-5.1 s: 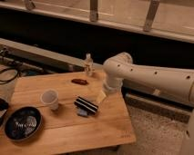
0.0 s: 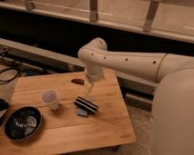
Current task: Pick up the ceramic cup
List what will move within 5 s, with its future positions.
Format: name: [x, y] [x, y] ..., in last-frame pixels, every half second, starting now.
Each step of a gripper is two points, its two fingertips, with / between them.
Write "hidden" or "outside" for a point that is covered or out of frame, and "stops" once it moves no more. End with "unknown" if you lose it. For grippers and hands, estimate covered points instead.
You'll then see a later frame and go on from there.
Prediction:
robot's right gripper: [87, 94]/[101, 80] [84, 93]/[98, 79] [82, 93]/[95, 78] [79, 93]/[91, 77] [77, 93]/[88, 76] [74, 92]/[84, 76] [71, 93]/[81, 76] [67, 94]/[76, 76] [63, 96]/[72, 79] [62, 97]/[71, 81] [60, 98]/[69, 81]

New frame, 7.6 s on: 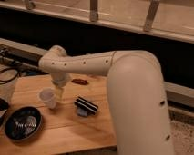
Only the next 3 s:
robot's right gripper: [59, 100]/[68, 82] [57, 96]/[67, 78] [48, 93]/[58, 74] [46, 94]/[55, 76] [49, 93]/[59, 75] [45, 91]/[55, 74] [43, 94]/[52, 77]

